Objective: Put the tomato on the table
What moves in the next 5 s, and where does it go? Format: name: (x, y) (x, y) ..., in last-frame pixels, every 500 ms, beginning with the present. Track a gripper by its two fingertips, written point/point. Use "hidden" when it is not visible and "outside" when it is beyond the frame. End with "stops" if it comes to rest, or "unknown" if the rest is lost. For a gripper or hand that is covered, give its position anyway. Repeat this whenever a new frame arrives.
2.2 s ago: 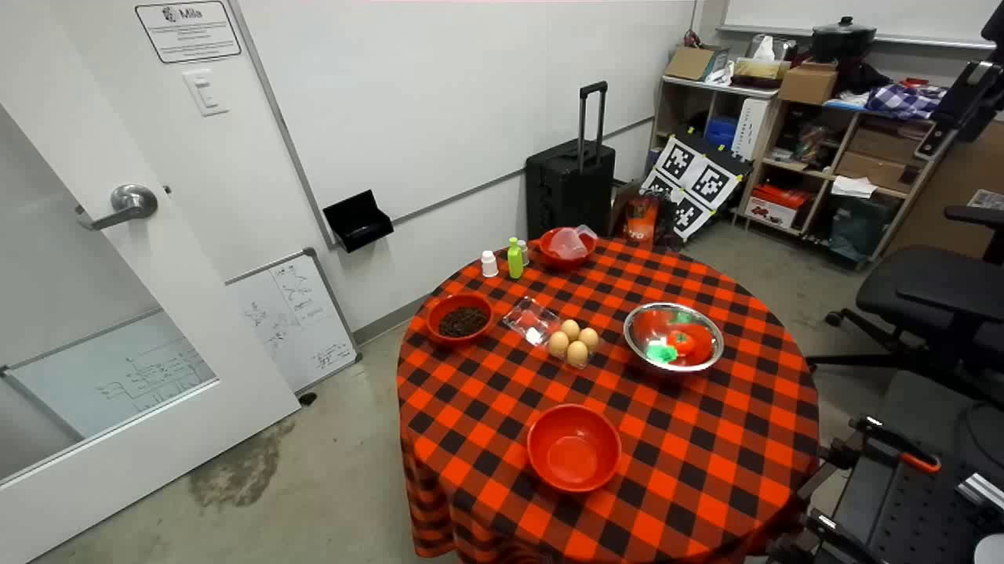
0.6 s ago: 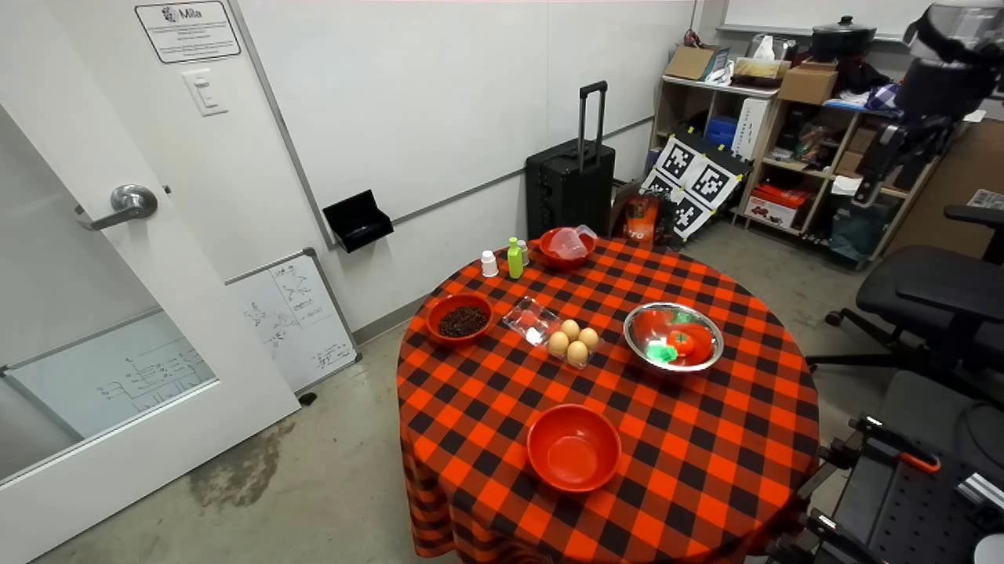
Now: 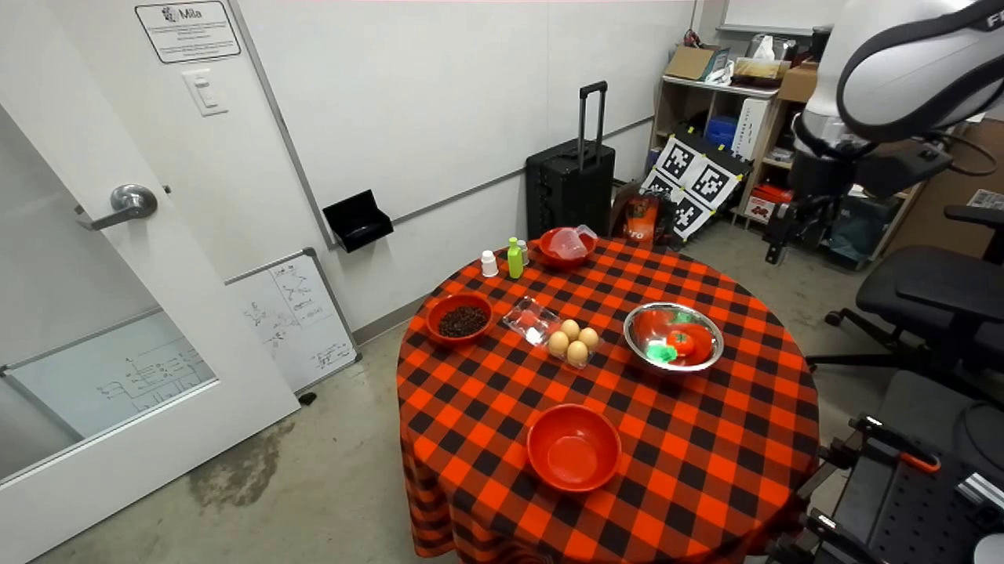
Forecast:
gripper: (809, 245)/(774, 263) (757, 282)/(725, 299) (725, 293)/(694, 309) (706, 302)/(674, 315) (696, 311)/(662, 321) (696, 321)/(658, 326) (697, 326)/(658, 329) (705, 338)/(665, 340) stops

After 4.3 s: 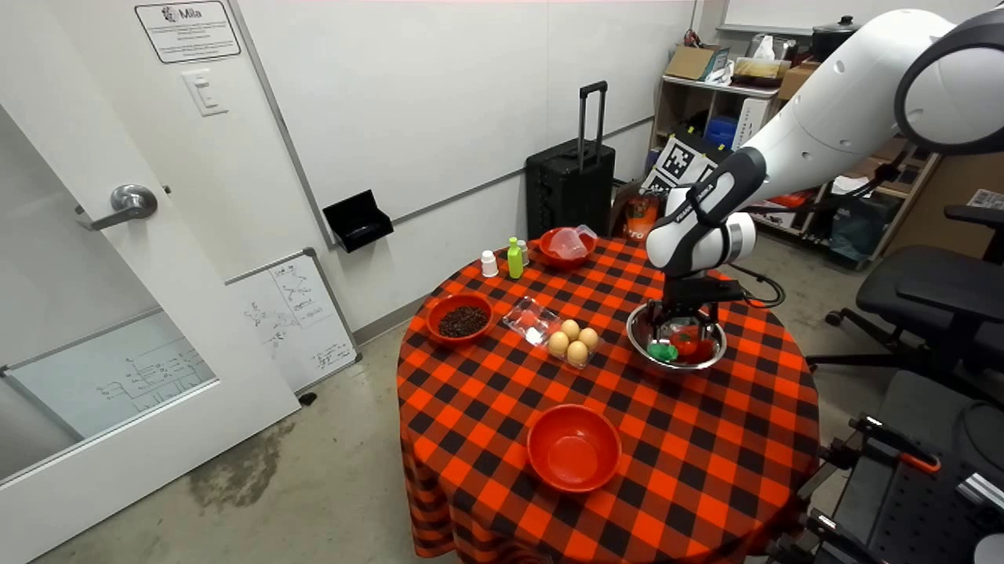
red tomato: (684, 343) (684, 343) (684, 342) (683, 337) (683, 317) (707, 320) (742, 370) (739, 412) (700, 417) (674, 419) (664, 426)
gripper: (700, 339)/(660, 341) (702, 340)/(662, 342) (698, 345)/(672, 346) (697, 342)/(671, 343) (696, 317)/(670, 317) (721, 317)/(692, 319) (764, 365)/(738, 377) (748, 400)/(731, 422) (707, 403)/(690, 425) (680, 412)/(662, 432) (674, 416)/(656, 434)

